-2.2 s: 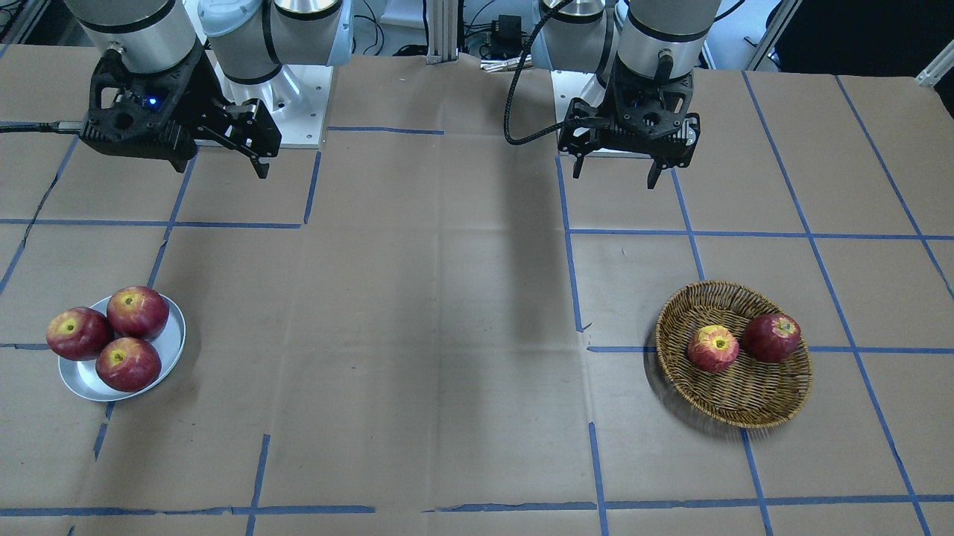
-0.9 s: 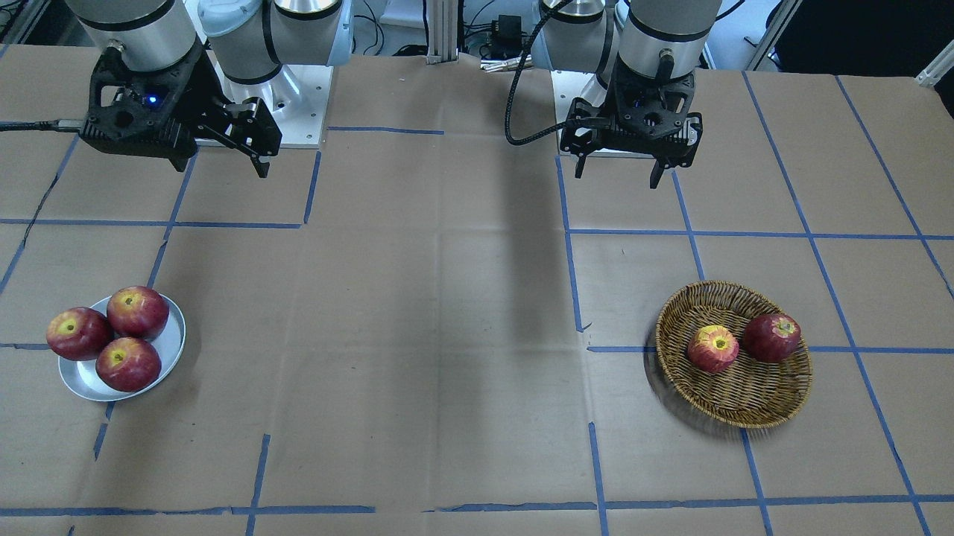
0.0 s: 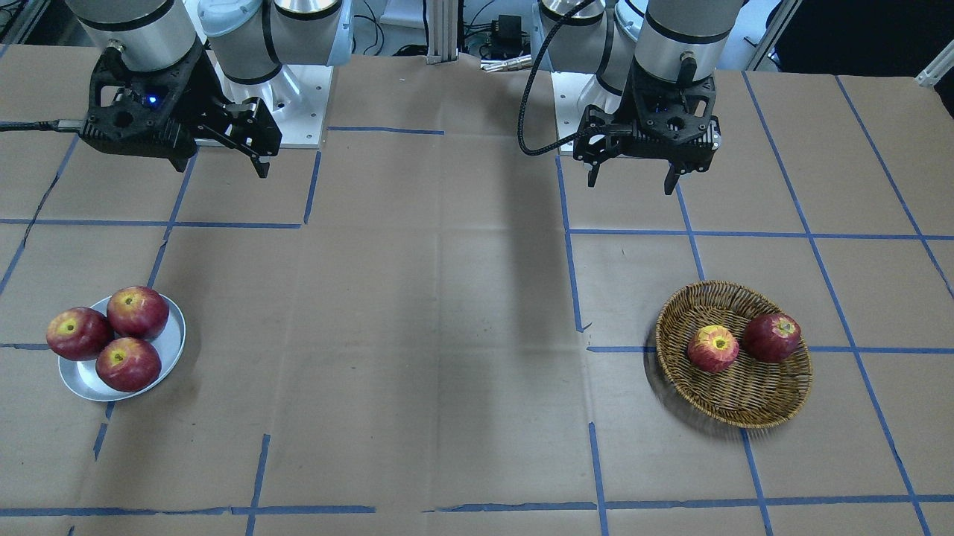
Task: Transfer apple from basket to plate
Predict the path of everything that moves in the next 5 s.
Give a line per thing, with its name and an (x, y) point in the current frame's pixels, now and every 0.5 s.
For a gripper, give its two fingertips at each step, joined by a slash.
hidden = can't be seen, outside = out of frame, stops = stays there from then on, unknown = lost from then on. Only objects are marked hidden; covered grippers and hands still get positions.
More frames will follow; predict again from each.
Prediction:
red-yellow apple: (713, 348) (713, 348) (713, 348) (713, 348) (713, 348) (713, 348) (713, 348) (690, 348) (603, 345) (524, 343) (475, 345)
robot's left gripper: (662, 192)/(593, 184) (685, 223)/(619, 215) (710, 302)/(648, 284) (732, 340)/(675, 318) (738, 365)/(685, 339) (735, 368)/(684, 342) (731, 363)/(683, 339) (719, 359)/(687, 344) (663, 360)/(630, 352) (530, 346)/(496, 344) (455, 352)/(423, 350)

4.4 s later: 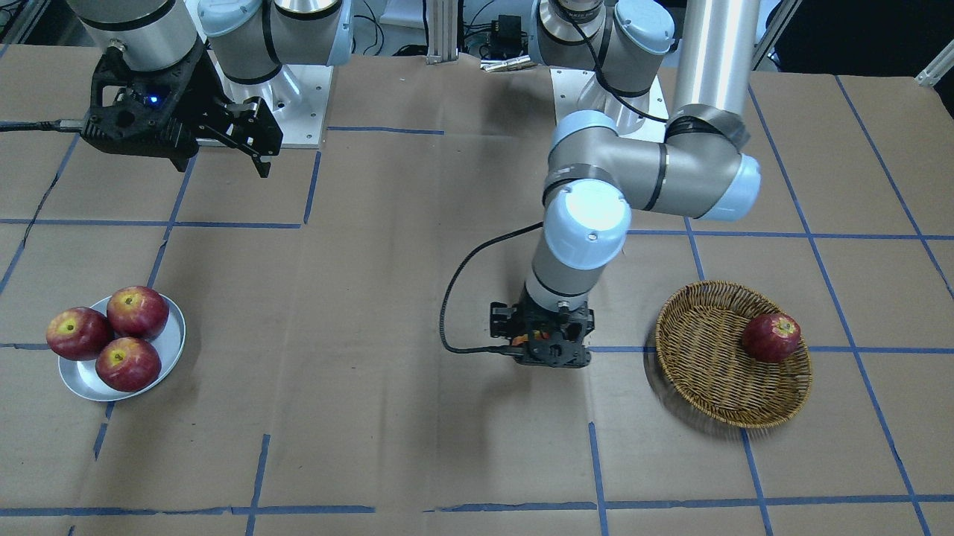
red-yellow apple: (534, 342) (485, 345) (436, 347) stops
robot's left gripper: (553, 347)/(519, 344) (464, 352)/(431, 350) (447, 351)/(416, 349) (449, 349)/(417, 346) (462, 345)/(410, 341) (472, 327)/(413, 323) (580, 252)/(512, 241) (668, 195)/(601, 180) (682, 178)/(614, 165) (677, 171)/(608, 157) (663, 166)/(593, 149)
robot's right gripper: (263, 170)/(189, 165) (263, 170)/(189, 165) (263, 170)/(189, 165) (261, 172)/(186, 167) (253, 180)/(175, 177) (257, 179)/(180, 176) (268, 197)/(192, 194) (340, 256)/(267, 255) (428, 309)/(363, 307) (463, 337)/(404, 336) (459, 344)/(404, 343)

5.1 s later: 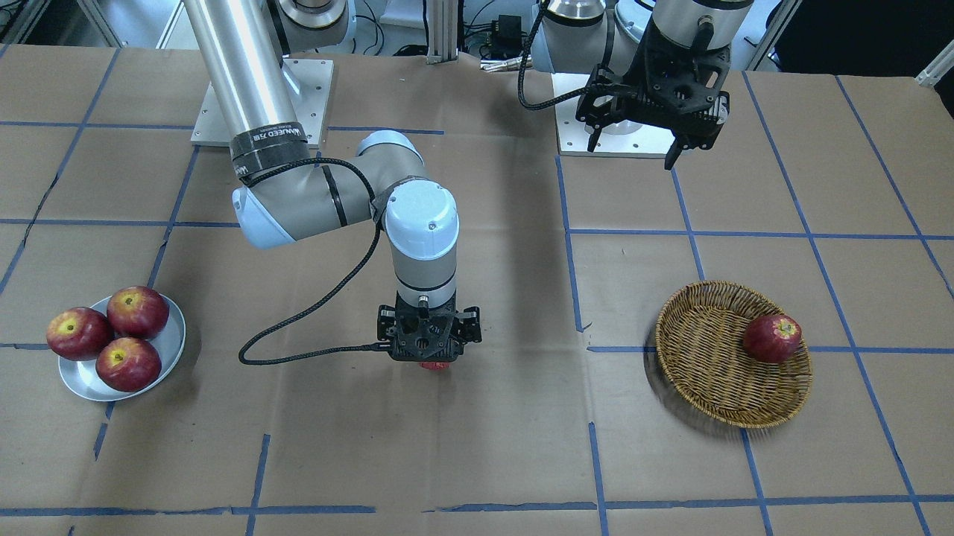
red-yellow apple: (434, 347) (424, 343) (387, 338) (267, 333) (147, 328) (67, 325) (76, 327) (86, 325) stops
robot's right gripper: (457, 346)/(404, 345) (448, 353)/(415, 353) (412, 335)/(376, 334) (230, 321)/(186, 326) (107, 319)/(64, 329) (110, 331)/(71, 341) (116, 327)/(79, 337) (123, 321)/(66, 336) (99, 310)/(26, 327) (139, 233)/(61, 244) (255, 158)/(179, 160)

